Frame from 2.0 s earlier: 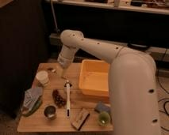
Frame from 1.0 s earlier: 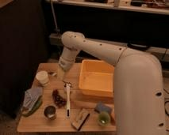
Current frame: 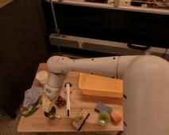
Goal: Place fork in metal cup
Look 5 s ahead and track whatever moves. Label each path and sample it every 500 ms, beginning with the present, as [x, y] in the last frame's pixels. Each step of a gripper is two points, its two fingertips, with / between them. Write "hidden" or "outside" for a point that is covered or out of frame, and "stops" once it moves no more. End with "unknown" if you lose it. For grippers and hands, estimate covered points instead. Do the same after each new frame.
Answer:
metal fork: [44, 108] [45, 110] [44, 105] [38, 99] [34, 97] [31, 98] [30, 99] [29, 102] [32, 104] [33, 106] [35, 105]
robot's right gripper: [46, 109]/[46, 109] [46, 113]/[47, 112] [46, 106]/[47, 105] [39, 100]/[40, 99] [36, 97]/[36, 96] [34, 97]/[34, 96] [32, 100]/[32, 99] [31, 103]/[32, 102] [34, 105]/[34, 104] [36, 106]/[36, 105] [37, 106]/[37, 105]

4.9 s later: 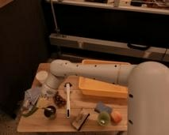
metal fork: [34, 105] [36, 105] [38, 104] [38, 105] [38, 106] [38, 107] [40, 108] [42, 108] [43, 107] stops
robot's right gripper: [37, 106]/[37, 105] [39, 105]/[39, 104] [39, 104]/[39, 103] [38, 105]/[38, 104] [37, 106]/[37, 105] [39, 107]/[39, 106] [41, 108]/[41, 107] [43, 108]/[43, 107] [45, 105]/[45, 104] [44, 106]/[44, 105] [44, 107]/[44, 106]

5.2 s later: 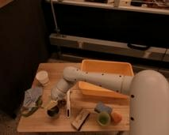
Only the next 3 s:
metal fork: [44, 108] [44, 108] [45, 109] [44, 109] [45, 109] [46, 110] [47, 110]
robot's right gripper: [44, 107]/[44, 106] [46, 109]/[45, 108] [47, 109]/[47, 108] [47, 113]/[46, 105] [48, 116]/[45, 101] [48, 116]/[45, 100] [49, 113]/[46, 97]

